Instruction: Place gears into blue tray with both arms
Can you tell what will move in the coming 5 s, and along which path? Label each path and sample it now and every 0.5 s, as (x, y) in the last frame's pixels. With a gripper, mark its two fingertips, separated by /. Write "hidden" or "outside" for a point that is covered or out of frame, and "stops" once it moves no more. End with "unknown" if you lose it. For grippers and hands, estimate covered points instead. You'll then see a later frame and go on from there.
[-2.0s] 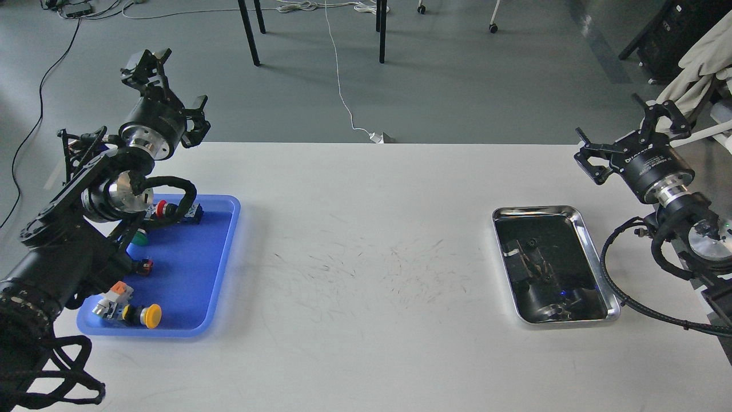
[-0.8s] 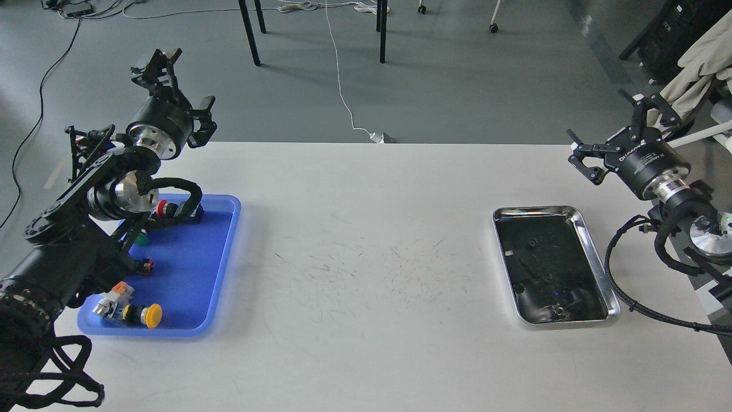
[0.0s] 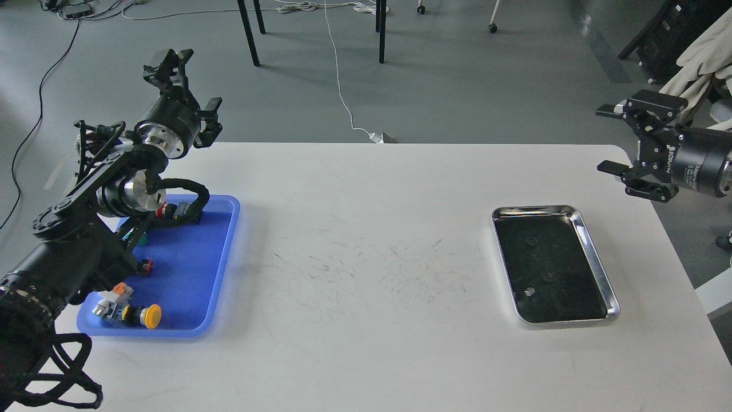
small black gear 1: (532, 243) (532, 243) (532, 243) (532, 243) (532, 243) (530, 238) (526, 223) (514, 176) (417, 171) (346, 204) (332, 232)
robot's left gripper: (186, 54)/(215, 97) (171, 54)/(201, 97) (161, 55)/(191, 99) (156, 54)/(186, 98) (150, 52)/(180, 96) (146, 51)/(176, 96) (145, 51)/(176, 96) (145, 48)/(176, 93) (142, 47)/(173, 91) stops
robot's right gripper: (599, 112)/(601, 162) (542, 209)/(582, 225) (517, 230)/(558, 234) (506, 239)/(546, 237) (506, 243)/(539, 241) (517, 242)/(528, 241) (529, 226)/(529, 225) (510, 167)/(511, 167) (400, 163)/(401, 163) (309, 224)/(310, 224) (334, 231)/(335, 231)

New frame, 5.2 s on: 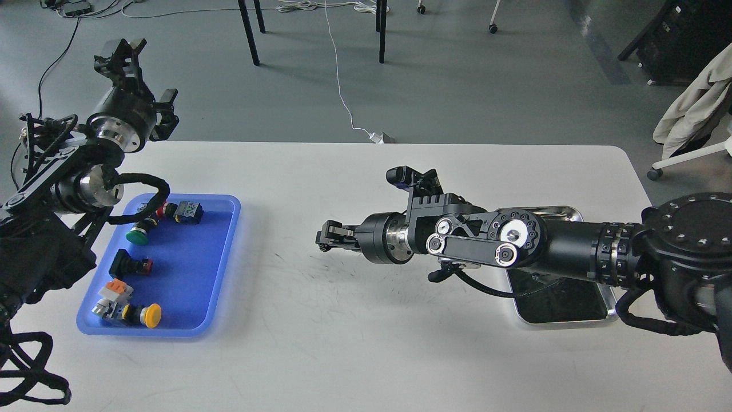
small black gear 1: (325, 246) (323, 271) (328, 282) stops
robot's left gripper: (138, 44)/(170, 89) (137, 45)/(169, 90) (136, 45)/(168, 90) (134, 44)/(167, 88) (136, 44)/(168, 89) (140, 43)/(170, 88) (172, 36)/(195, 84) (207, 40)/(222, 88) (193, 34)/(204, 85) (257, 67)/(247, 106) (357, 228)/(324, 202)
robot's right gripper: (323, 240)/(323, 241) (323, 266)/(325, 267) (322, 272)/(332, 275) (320, 272)/(335, 277) (308, 244)/(345, 255) (363, 82)/(380, 126) (602, 36)/(560, 90) (665, 84)/(610, 121) (678, 81)/(623, 125) (703, 77)/(644, 120) (682, 98)/(625, 129)

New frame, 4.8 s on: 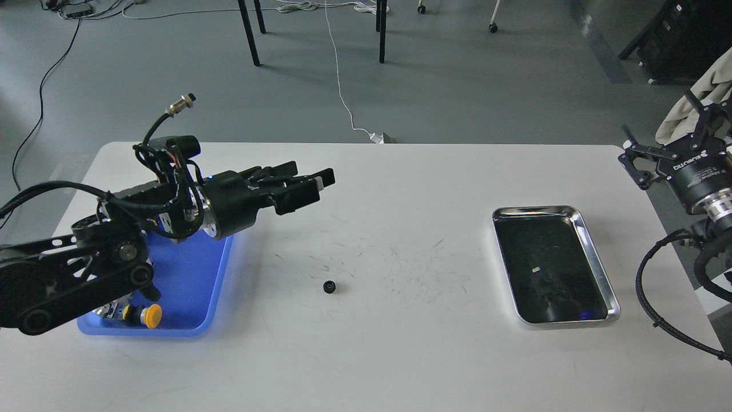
small black gear 1: (329, 286) hidden (329, 286) (329, 286) (326, 282) (259, 217) (208, 204) (187, 225) (185, 234) (180, 238) (175, 238)
robot's left gripper: (328, 169)/(295, 167) (357, 273)/(329, 238) (350, 293)/(324, 264) (338, 289)/(322, 273) (330, 283)/(327, 280) (284, 211)/(281, 208) (190, 210)/(187, 209) (193, 224)/(189, 223) (189, 232)/(180, 230) (193, 239)/(161, 234) (182, 162)/(141, 161)
robot's right gripper: (686, 92)/(628, 124) (680, 96)/(623, 127) (683, 96)/(626, 127) (684, 95)/(627, 127) (682, 95)/(625, 127) (681, 93)/(624, 125) (681, 89)/(624, 121) (682, 88)/(625, 121) (683, 89)/(625, 122) (684, 88)/(626, 121) (682, 77)/(623, 111)

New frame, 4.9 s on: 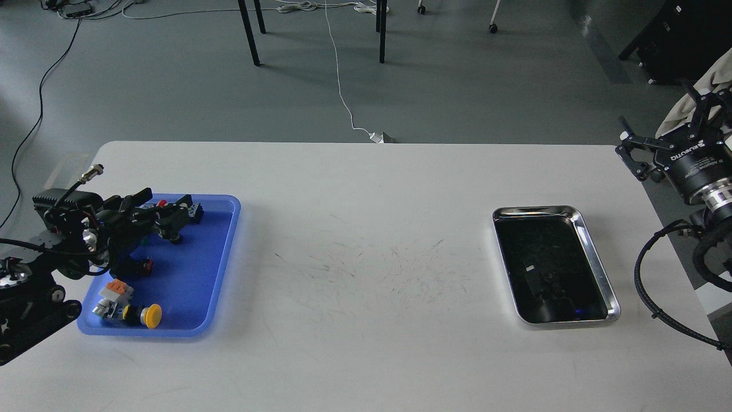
small black gear 2: (547, 277) (547, 277) (547, 277) (547, 277) (547, 277) (547, 277) (543, 278) (544, 270) (543, 231) (440, 171) (288, 233)
robot's left gripper: (187, 186)/(145, 181) (145, 66)/(132, 104) (155, 34)/(183, 82) (156, 36)/(184, 84) (156, 37)/(184, 85) (152, 36)/(180, 84) (151, 36)/(179, 83) (149, 35)/(177, 83) (149, 36)/(177, 83) (145, 34)/(173, 82) (140, 33)/(169, 81)
robot's right gripper: (682, 81)/(624, 114) (687, 43)/(625, 84) (636, 26)/(596, 84) (535, 192)/(572, 209) (542, 264)/(582, 261) (534, 272)/(571, 267) (534, 278)/(562, 273) (542, 277)/(545, 277) (548, 239)/(549, 238) (437, 163)/(438, 163) (291, 226)/(293, 227)

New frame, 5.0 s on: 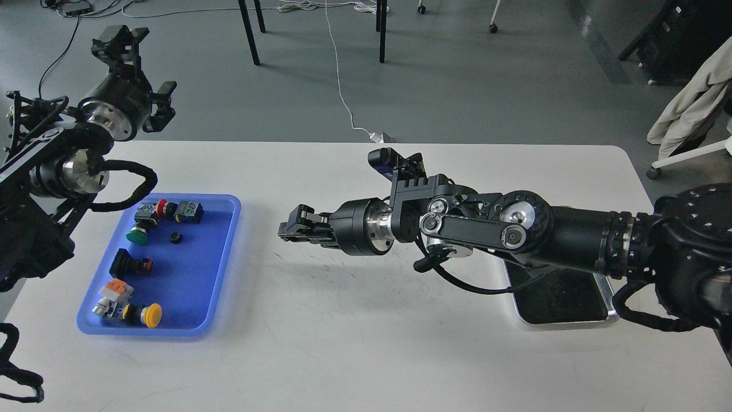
small black gear 2: (285, 235) (314, 242) (321, 253) (320, 269) (319, 275) (319, 276) (318, 277) (318, 277) (318, 277) hidden hidden
robot's left gripper: (140, 33)/(169, 81) (147, 35)/(175, 83) (145, 34)/(173, 82) (144, 34)/(173, 82) (144, 35)/(172, 83) (145, 36)/(173, 84) (146, 34)/(174, 82) (154, 32)/(180, 81) (296, 104)/(277, 134) (359, 265)/(329, 232) (344, 280)/(318, 253)
robot's right gripper: (290, 227)/(292, 228) (318, 243)/(321, 245) (323, 250)/(325, 252) (318, 267)/(321, 270) (318, 269)/(327, 276) (314, 257)/(341, 279) (295, 157)/(317, 191) (524, 28)/(495, 79) (663, 91)/(607, 128) stops

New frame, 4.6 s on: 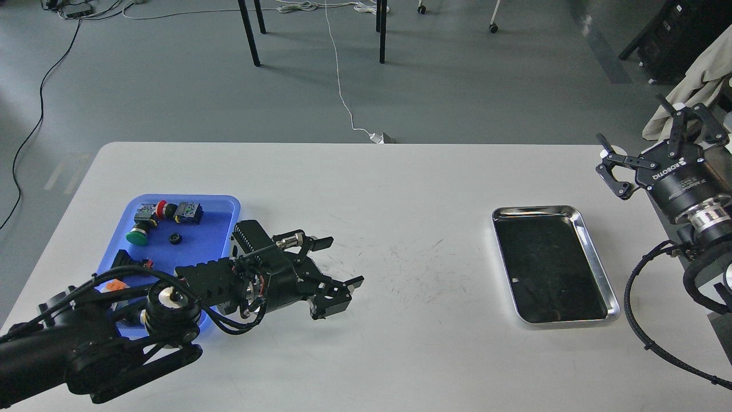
small black gear 2: hidden hidden (318, 277) (290, 267) (228, 246) (180, 237) (182, 265) (174, 272) (169, 272) stops
robot's left gripper: (361, 280)/(333, 245) (334, 279)/(309, 254) (326, 280)/(311, 265) (319, 277)/(316, 275) (272, 195)/(269, 193) (177, 238)/(174, 237) (188, 259)/(184, 258) (181, 271)/(166, 266) (188, 255)/(149, 246) (166, 87)/(132, 103) (169, 50)/(187, 96)

